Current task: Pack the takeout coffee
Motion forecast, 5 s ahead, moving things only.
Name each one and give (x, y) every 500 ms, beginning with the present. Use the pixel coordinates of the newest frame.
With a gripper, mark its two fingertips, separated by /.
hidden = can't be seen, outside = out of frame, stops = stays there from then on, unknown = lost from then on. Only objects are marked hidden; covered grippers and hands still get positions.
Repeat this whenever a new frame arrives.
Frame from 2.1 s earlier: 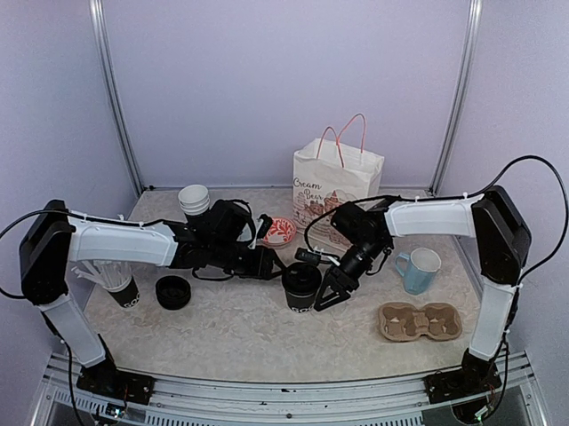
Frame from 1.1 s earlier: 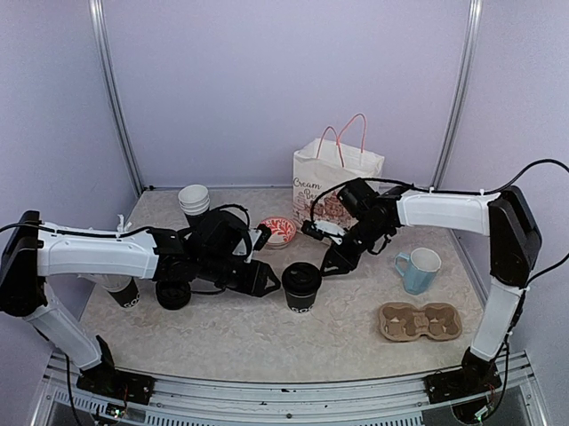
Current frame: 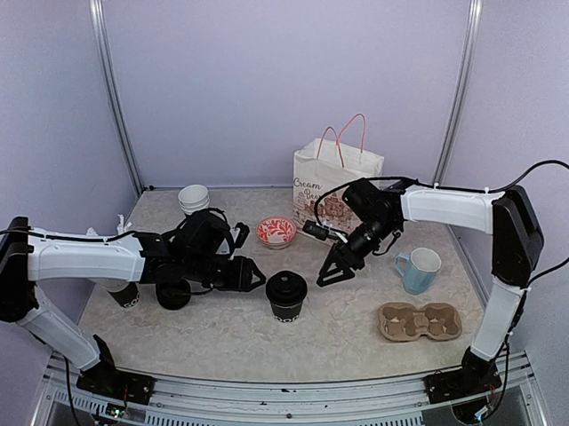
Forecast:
black coffee cup with lid: (286, 296) (289, 297) (291, 297) (292, 297) (294, 299) (296, 301) (296, 301) (296, 301) (296, 301) (296, 301) (314, 292)
robot's left gripper: (250, 280)/(264, 280) (259, 284)/(273, 284) (262, 283)/(275, 283) (264, 282)/(279, 283) (258, 201)/(292, 209) (224, 139)/(263, 149) (193, 146)/(228, 152) (198, 149)/(231, 155) (200, 151)/(233, 158) stops
robot's right gripper: (319, 285)/(322, 276) (310, 284)/(313, 279) (310, 287)/(314, 285) (314, 280)/(319, 273) (323, 242)/(327, 215) (307, 264)/(303, 227) (299, 294)/(290, 258) (302, 303)/(290, 270) (300, 305)/(289, 273) (299, 308)/(288, 279) (309, 303)/(301, 278)

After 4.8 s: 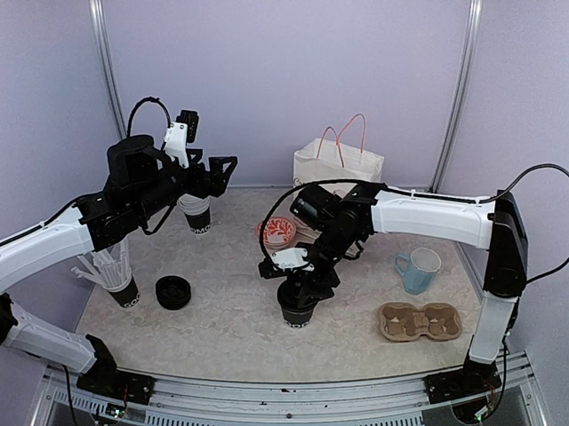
black coffee cup with lid: (297, 302) (349, 272) (383, 248) (398, 237) (399, 235) (399, 235) hidden hidden hidden hidden hidden
robot's left gripper: (202, 153)/(235, 160) (202, 154)/(235, 161) (205, 154)/(238, 162) (210, 158)/(242, 165) (215, 154)/(243, 159) (202, 178)/(217, 180) (194, 196)/(205, 197) (201, 199)/(205, 200) (202, 199)/(203, 199) (204, 198)/(204, 198) (213, 198)/(213, 198)
robot's right gripper: (300, 306)/(291, 281) (349, 271)/(349, 248) (385, 237)/(394, 218) (393, 230)/(406, 216) (393, 225)/(411, 209) (378, 244)/(384, 220) (343, 313)/(336, 291) (341, 319)/(333, 296) (341, 319)/(333, 297) (341, 320)/(333, 298) (336, 314)/(331, 293)

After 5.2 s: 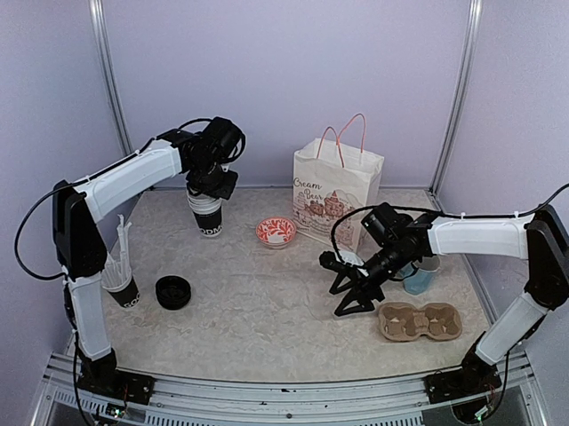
black paper cup with white interior: (205, 206) (204, 203) (203, 198) (205, 192) (256, 238) (279, 285) (290, 297) stops
robot's left gripper: (218, 192)/(218, 192) (220, 189)/(220, 189) (221, 191)/(221, 191) (218, 165)/(218, 165) (269, 233)/(270, 233) (295, 277)/(295, 277) (299, 287)/(305, 297) (274, 242)/(305, 275) (204, 198)/(243, 222) (185, 275)/(201, 284) (184, 294)/(196, 300)
robot's right gripper: (336, 314)/(332, 293) (336, 314)/(332, 293) (336, 314)/(332, 293) (337, 314)/(332, 293) (341, 303)/(340, 281) (344, 298)/(344, 276) (344, 298)/(344, 276) (344, 298)/(344, 276) (345, 296)/(344, 273) (345, 297)/(344, 273) (346, 300)/(345, 277)

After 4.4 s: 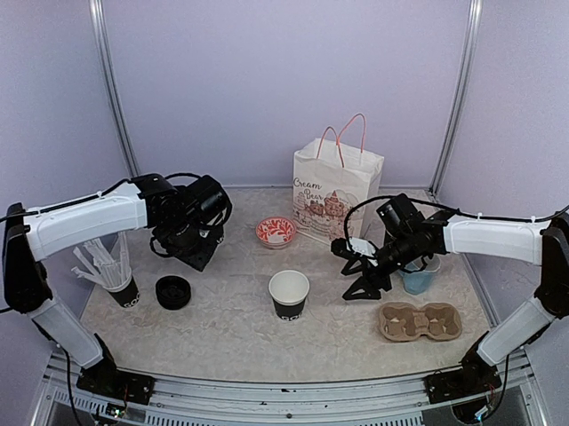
black plastic lid: (172, 289) (173, 289) (173, 289) (175, 287) (173, 284) (173, 287) (172, 284) (174, 268) (146, 249) stops
black plastic lid: (173, 292) (173, 292) (173, 291) (175, 291) (174, 288) (174, 290) (172, 287) (174, 271) (132, 226) (131, 218) (131, 217)
robot's left gripper: (190, 256)/(206, 264) (184, 291)/(197, 298) (185, 294)/(193, 298) (187, 295)/(191, 296) (186, 288)/(191, 290) (183, 288)/(192, 292) (183, 289)/(187, 290) (188, 274)/(189, 274) (192, 276)/(192, 276) (175, 257)/(190, 261) (167, 242)/(180, 245)
robot's right gripper: (345, 297)/(344, 273) (346, 299)/(345, 276) (347, 301)/(345, 278) (346, 303)/(345, 280) (347, 304)/(345, 281) stops

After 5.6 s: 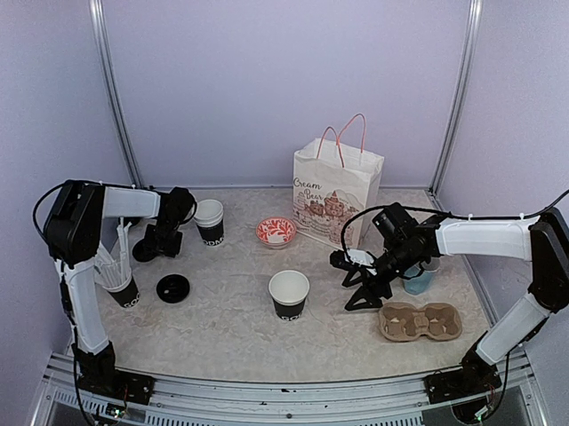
black plastic lid: (146, 250) (148, 250) (163, 235) (217, 181) (275, 177) (299, 174) (298, 172) (297, 172) (294, 175) (306, 212) (314, 242)
robot's left gripper: (152, 251)/(165, 254) (156, 253)/(162, 254) (176, 243)/(179, 244) (223, 175)/(226, 176) (300, 193)/(301, 193) (298, 171)/(298, 171) (298, 169)/(298, 168) (298, 169)/(298, 168) (297, 174)/(298, 174) (257, 216)/(266, 216) (252, 287)/(260, 288)
robot's right gripper: (347, 308)/(345, 286) (347, 308)/(345, 286) (348, 307)/(346, 284) (348, 259)/(346, 229) (340, 212)/(341, 176) (321, 200)/(318, 169) (308, 194)/(305, 165) (304, 186)/(302, 165) (299, 186)/(300, 169) (312, 225)/(313, 203) (321, 256)/(317, 232)

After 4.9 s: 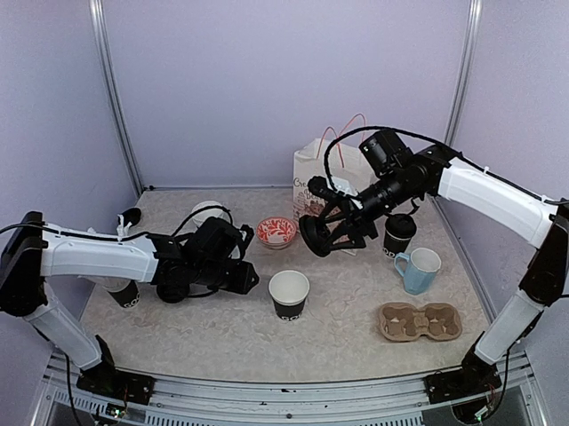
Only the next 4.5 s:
black plastic lid: (315, 235) (310, 263) (309, 280) (302, 281) (297, 284) (292, 287) stops
robot's left gripper: (249, 278)/(257, 280) (271, 290)/(279, 292) (265, 289)/(274, 291) (253, 290)/(264, 292) (250, 293)/(260, 294) (247, 296)/(257, 298) (245, 298)/(255, 299) (245, 266)/(259, 266) (270, 268)/(282, 267) (275, 281)/(284, 282)
robot's right gripper: (323, 248)/(319, 224) (320, 274)/(314, 251) (319, 291)/(312, 268) (312, 291)/(304, 268) (308, 293)/(300, 271) (301, 298)/(293, 273) (301, 300)/(293, 271) (315, 279)/(314, 253) (316, 294)/(318, 275) (307, 293)/(310, 277)

